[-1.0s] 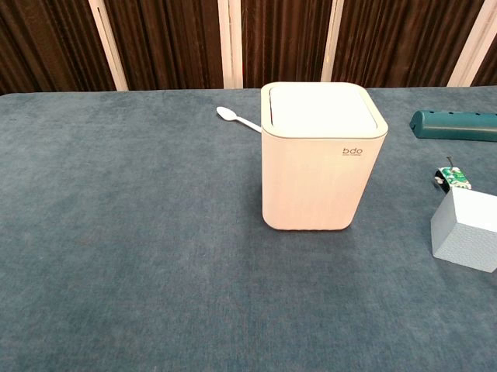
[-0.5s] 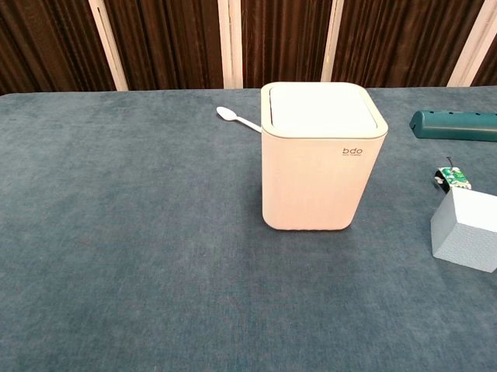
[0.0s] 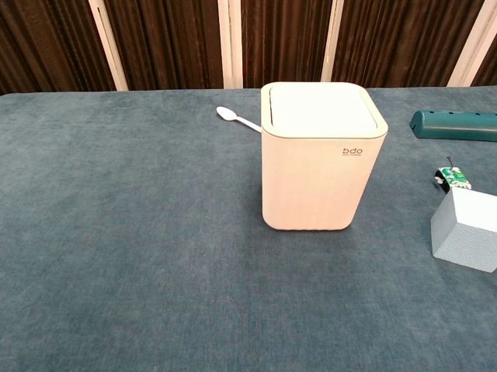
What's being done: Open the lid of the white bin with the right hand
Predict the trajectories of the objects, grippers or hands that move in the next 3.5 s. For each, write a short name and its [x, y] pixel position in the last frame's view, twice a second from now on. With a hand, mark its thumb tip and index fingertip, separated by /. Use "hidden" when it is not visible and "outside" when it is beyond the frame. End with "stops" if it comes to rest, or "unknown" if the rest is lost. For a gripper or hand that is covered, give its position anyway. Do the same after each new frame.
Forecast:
white bin lid: [322, 108] [322, 108] [322, 108] [322, 108] [322, 108] [320, 109] [324, 76] [319, 67]
right robot hand: outside outside outside [444, 99]/[371, 55] [405, 130]/[342, 98] [393, 141]/[339, 121] [429, 116]/[379, 56] outside

